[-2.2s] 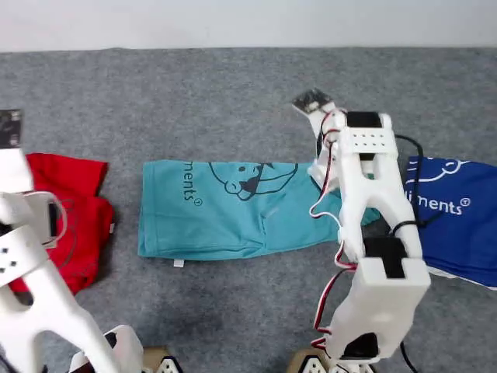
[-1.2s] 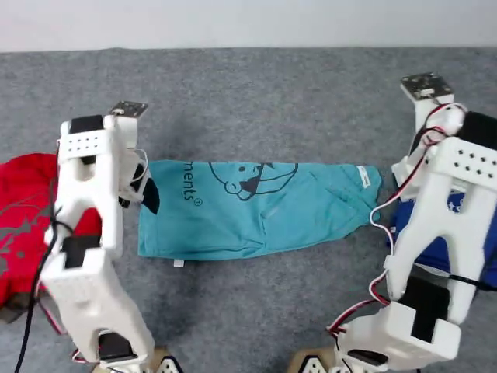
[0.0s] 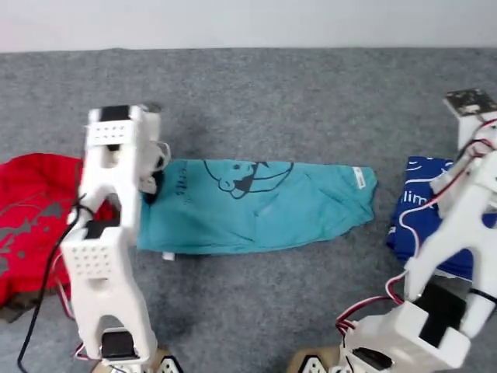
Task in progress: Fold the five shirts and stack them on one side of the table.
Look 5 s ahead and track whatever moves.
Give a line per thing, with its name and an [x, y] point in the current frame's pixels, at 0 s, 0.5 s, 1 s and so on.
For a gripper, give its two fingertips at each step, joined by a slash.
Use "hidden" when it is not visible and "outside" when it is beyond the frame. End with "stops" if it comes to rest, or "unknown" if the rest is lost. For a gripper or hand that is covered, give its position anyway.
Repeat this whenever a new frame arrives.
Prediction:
teal bear-print shirt: [247, 205] [230, 200] [261, 201] [286, 201] [286, 199] [287, 199] [287, 202] [288, 204] [289, 204] [293, 204] [294, 208]
left gripper: [150, 204]/[146, 200] [143, 179]/[138, 176] [237, 182]/[232, 179] [308, 183]/[302, 179] [287, 174]/[271, 167] [224, 171]/[207, 164] [134, 172]/[120, 169] [61, 176]/[49, 176] [55, 194]/[43, 194] stops
right gripper: [441, 211]/[457, 208] [463, 213]/[477, 211] [455, 215]/[470, 213] [444, 215]/[460, 212] [419, 205]/[435, 200] [373, 195]/[389, 190] [313, 187]/[329, 179] [272, 184]/[287, 175] [302, 203]/[314, 194] [278, 202]/[289, 194] [283, 214]/[291, 208]

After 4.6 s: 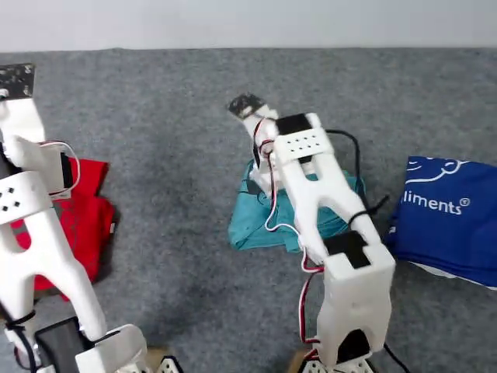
teal bear-print shirt: [294, 204] [294, 209] [294, 209] [279, 208] stops
left gripper: [54, 197]/[42, 197] [54, 197]/[42, 197] [54, 197]/[42, 197] [49, 200]/[37, 200] [48, 200]/[36, 200] [50, 203]/[38, 203] [57, 206]/[45, 206] [71, 218]/[59, 217] [75, 221]/[62, 220] stops
right gripper: [270, 200]/[281, 193] [286, 218]/[294, 211] [273, 190]/[281, 184] [241, 185]/[250, 178] [271, 172]/[284, 162] [299, 160]/[315, 151] [312, 158]/[330, 150] [320, 174]/[341, 167] [319, 185]/[338, 177] [312, 184]/[327, 178] [319, 185]/[331, 180]

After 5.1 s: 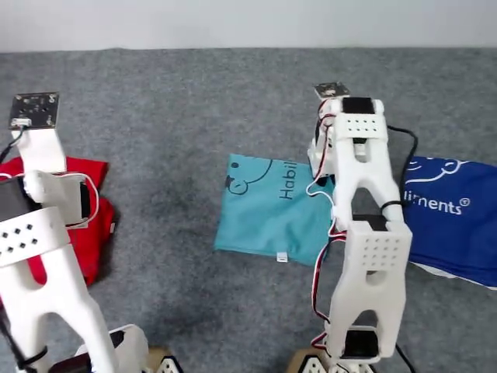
teal bear-print shirt: [280, 208] [288, 202] [295, 196] [301, 192] [301, 194] [301, 196] [306, 195] [312, 195] [317, 194] [306, 179] [296, 165]
left gripper: [76, 221]/[64, 220] [76, 221]/[64, 220] [76, 221]/[64, 220] [76, 221]/[64, 220] [76, 221]/[64, 220] [76, 221]/[64, 220] [76, 221]/[64, 220] [77, 221]/[64, 220] [77, 221]/[64, 221] [90, 222]/[78, 221] [103, 222]/[91, 221]
right gripper: [322, 186]/[332, 180] [330, 175]/[340, 170] [338, 164]/[347, 160] [342, 158]/[352, 154] [333, 169]/[345, 164] [323, 180]/[339, 174] [327, 181]/[340, 174] [331, 182]/[342, 174] [335, 183]/[343, 174] [326, 169]/[337, 160] [316, 154]/[331, 146]

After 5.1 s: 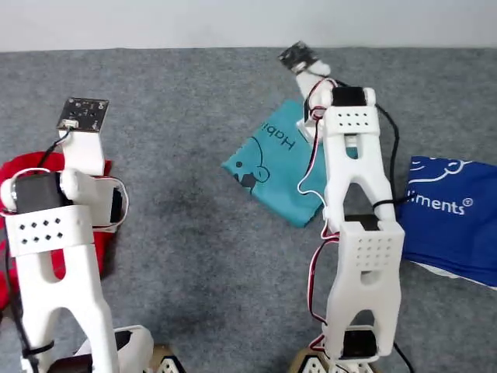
teal bear-print shirt: [294, 162] [294, 162] [294, 162] [294, 162] [294, 162] [316, 162] [366, 164] [413, 171] [447, 203] [450, 217] [450, 218]
right gripper: [314, 151]/[329, 143] [297, 160]/[318, 155] [290, 157]/[313, 163] [288, 160]/[309, 169] [291, 167]/[304, 173] [316, 170]/[324, 172] [368, 169]/[375, 171] [417, 174]/[425, 175] [458, 202]/[466, 204] [475, 208]/[483, 211] [471, 205]/[481, 210]

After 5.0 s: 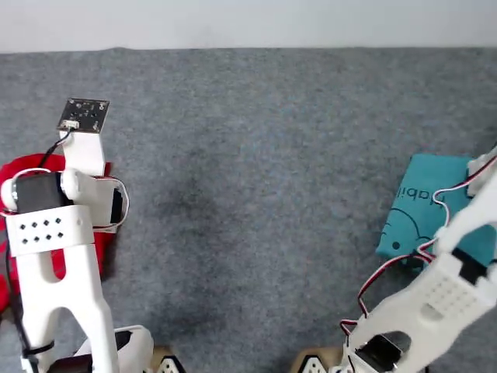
red printed shirt: [50, 223] [50, 223] [50, 223] [50, 223] [50, 223] [51, 223] [53, 223] [55, 222] [117, 218] [184, 221] [224, 222]
left gripper: [106, 222]/[93, 221] [106, 222]/[93, 221] [106, 222]/[93, 221] [78, 249]/[56, 242] [83, 278]/[59, 260] [83, 269]/[63, 253] [76, 243]/[63, 233] [70, 217]/[62, 212] [129, 213]/[119, 206] [185, 225]/[170, 212] [196, 254]/[178, 236]
right gripper: [471, 205]/[481, 210] [474, 210]/[486, 214] [455, 199]/[469, 202] [412, 261]/[427, 260] [404, 266]/[420, 266] [402, 271]/[417, 272] [400, 275]/[416, 276] [399, 279]/[415, 280] [395, 279]/[410, 280] [388, 279]/[403, 278] [382, 280]/[397, 278]

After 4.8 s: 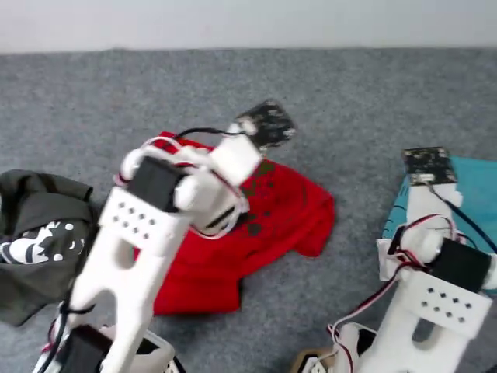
red printed shirt: [224, 222] [224, 222] [224, 222] [224, 222] [224, 222] [228, 202] [205, 206] [200, 209] [203, 210] stops
left gripper: [219, 232]/[200, 216] [163, 289]/[144, 266] [150, 311]/[132, 286] [154, 315]/[137, 291] [162, 305]/[155, 297] [130, 249]/[126, 243] [73, 228]/[67, 225] [67, 225]/[61, 224] stops
right gripper: [384, 278]/[399, 277] [379, 283]/[394, 280] [377, 285]/[393, 282] [377, 285]/[393, 282] [377, 285]/[393, 282] [377, 285]/[393, 282] [344, 272]/[359, 264] [288, 265]/[304, 252] [274, 217]/[286, 208] [269, 186]/[282, 177] [255, 205]/[272, 192]

